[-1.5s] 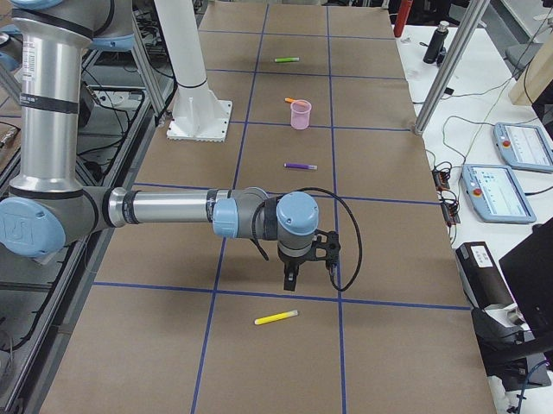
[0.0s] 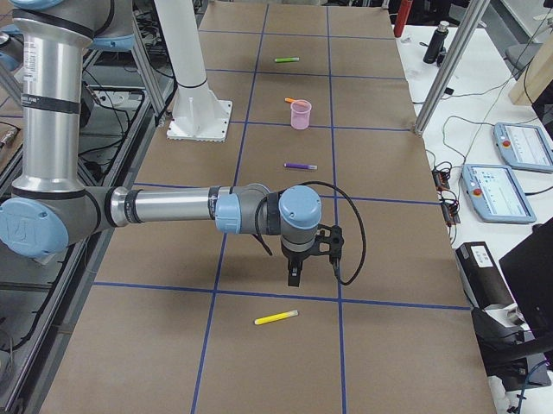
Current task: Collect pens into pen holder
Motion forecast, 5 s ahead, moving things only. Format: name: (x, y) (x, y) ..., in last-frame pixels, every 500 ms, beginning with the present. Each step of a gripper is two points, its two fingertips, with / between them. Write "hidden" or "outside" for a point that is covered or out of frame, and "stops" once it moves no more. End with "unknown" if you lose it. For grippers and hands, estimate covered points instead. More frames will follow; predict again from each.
robot's left gripper: outside (310, 7)/(313, 14) (298, 36)/(301, 44) (296, 49)/(299, 58) (293, 54)/(296, 62) (291, 57)/(293, 64) stops

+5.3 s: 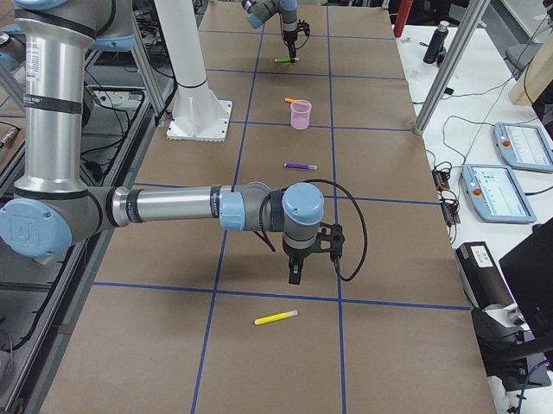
green pen: (287, 59) (287, 59) (287, 58) (301, 48) (315, 37) (324, 33) (327, 37) (331, 40) (329, 49) (326, 59) (325, 66)
robot's left gripper: (290, 60)/(292, 64) (290, 61)/(291, 64) (291, 61)/(291, 62) (296, 53)/(297, 54) (318, 38)/(318, 39) (334, 29)/(335, 30) (339, 28)/(340, 29) (338, 36)/(339, 37) (336, 45)/(337, 47) (331, 56)/(331, 58) (331, 62)/(331, 63)
robot's right gripper: (297, 247)/(294, 277) (297, 247)/(295, 277) (299, 245)/(297, 275) (303, 245)/(299, 274) (302, 252)/(300, 281) (303, 273)/(304, 301) (301, 288)/(306, 316) (294, 292)/(300, 320) (286, 298)/(291, 325) stops

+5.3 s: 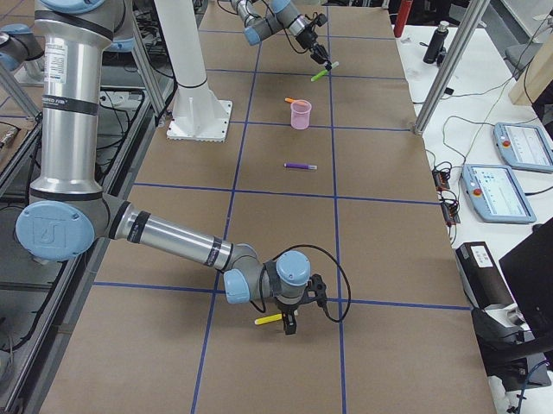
green pen: (324, 72) (324, 74) (325, 76) (325, 77) (325, 76) (324, 77) (322, 81) (319, 84) (314, 94) (311, 99) (307, 104)
yellow pen: (276, 317) (276, 317) (276, 317) (276, 317) (276, 317) (279, 314) (291, 297) (302, 280) (320, 250) (326, 228) (332, 218)
robot's left gripper: (331, 70)/(330, 71) (331, 74)/(330, 76) (331, 75)/(331, 76) (331, 75)/(331, 76) (331, 74)/(331, 75) (331, 74)/(331, 75) (332, 74)/(331, 75) (326, 82)/(325, 83) (321, 93)/(320, 94) (317, 99)/(316, 100) (313, 102)/(312, 103)
robot's right gripper: (282, 300)/(287, 327) (281, 302)/(285, 327) (281, 305)/(285, 325) (281, 310)/(284, 322) (281, 311)/(283, 322) (281, 312)/(283, 321) (287, 306)/(288, 311) (307, 276)/(308, 281) (326, 245)/(327, 249) (331, 224)/(332, 229) (334, 215)/(335, 219)

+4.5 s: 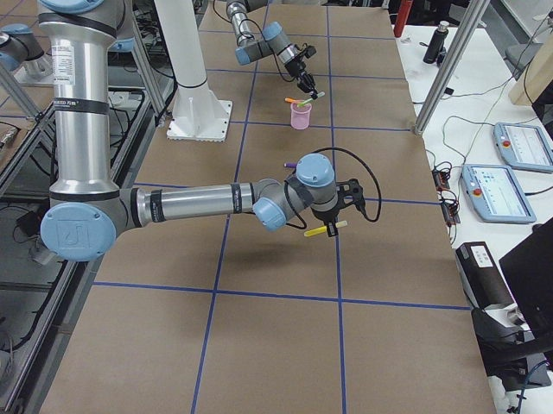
green pen: (311, 99) (307, 104) (304, 109) (302, 111) (302, 111) hidden hidden hidden hidden hidden hidden
yellow pen: (326, 229) (332, 218) (338, 208) (345, 197) (353, 185) (355, 167) (356, 148) (355, 133) (350, 129) (348, 127) (348, 125)
robot's left gripper: (317, 99)/(316, 100) (313, 102)/(312, 103) (314, 98)/(310, 102) (317, 94)/(311, 99) (325, 85)/(318, 91) (324, 78)/(317, 86) (319, 82)/(312, 91) (311, 93)/(304, 101) (307, 99)/(300, 107) stops
robot's right gripper: (331, 225)/(332, 229) (334, 215)/(335, 219) (342, 204)/(344, 209) (352, 193)/(354, 197) (358, 180)/(360, 184) (366, 157)/(369, 161) (363, 140)/(365, 143) (357, 127)/(359, 130) (351, 123)/(354, 126) stops

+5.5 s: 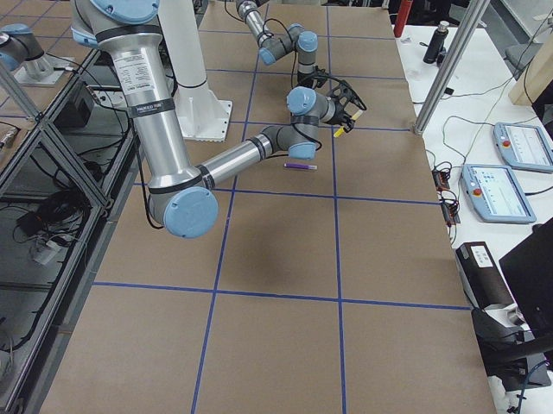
yellow pen: (348, 123) (345, 114) (343, 104) (340, 95) (326, 88) (316, 93) (310, 100) (305, 108) (302, 114) hidden hidden
orange pen: hidden hidden hidden (329, 63) (334, 59) (338, 55) (342, 52) (347, 49) (350, 48) (340, 67) hidden
robot's left gripper: (304, 105)/(302, 106) (306, 101)/(304, 103) (319, 83)/(318, 84) (335, 66)/(333, 67) (340, 60)/(339, 61) (343, 57)/(342, 58) (346, 54)/(345, 56) (352, 49)/(351, 50) (358, 46)/(357, 47) (347, 64)/(346, 65) (331, 82)/(330, 83)
robot's right gripper: (351, 119)/(353, 122) (351, 116)/(354, 120) (351, 104)/(354, 108) (343, 91)/(345, 94) (328, 83)/(330, 86) (318, 87)/(320, 89) (313, 94)/(315, 97) (307, 90)/(314, 103) (309, 104)/(314, 120) (310, 128)/(309, 144) (310, 140)/(305, 154)

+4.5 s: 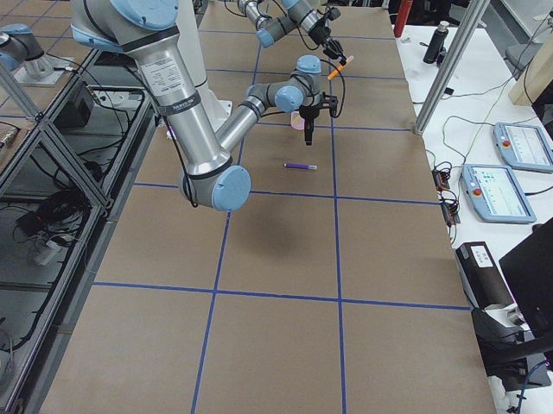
robot's left gripper: (347, 64)/(346, 65) (331, 82)/(330, 83) (321, 90)/(319, 91) (313, 99)/(311, 100) (313, 100)/(311, 101) (314, 97)/(307, 102) (314, 95)/(305, 101) (313, 93)/(303, 98) (318, 85)/(310, 88) (323, 76)/(315, 79) (324, 75)/(316, 78)
robot's right gripper: (310, 128)/(309, 143) (310, 140)/(305, 154) (310, 144)/(305, 158) (310, 148)/(305, 162) (309, 152)/(305, 166) (308, 156)/(304, 170) (311, 158)/(307, 173) (310, 160)/(307, 173) (308, 163)/(305, 175) stops

